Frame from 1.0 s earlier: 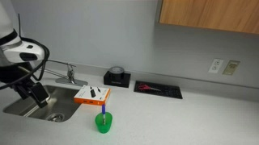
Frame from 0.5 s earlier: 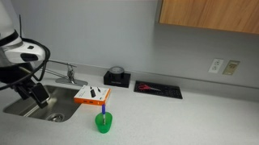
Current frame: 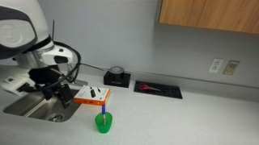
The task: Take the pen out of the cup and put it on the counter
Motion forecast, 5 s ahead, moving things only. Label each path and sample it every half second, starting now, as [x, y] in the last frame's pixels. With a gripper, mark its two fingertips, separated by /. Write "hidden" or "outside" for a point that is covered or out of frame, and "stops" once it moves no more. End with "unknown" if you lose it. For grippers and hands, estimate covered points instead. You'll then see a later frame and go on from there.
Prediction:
pen with blue cap: [104, 116] [104, 116] [104, 116] [104, 116] [104, 116] [104, 116] [109, 113] [116, 109] [124, 106] [125, 120] [124, 124]
green plastic cup: [104, 122] [104, 122] [104, 122] [104, 122] [104, 122] [104, 122] [102, 122] [101, 121] stops
black robot gripper: [48, 99]/[66, 107] [66, 104]/[79, 107] [83, 108]/[92, 108] [100, 113]/[104, 108] [101, 111]/[105, 109] [102, 110]/[107, 111] [108, 106]/[112, 107] [116, 101]/[120, 102] [125, 96]/[127, 96] [128, 110]/[131, 110] [128, 108]/[133, 111]

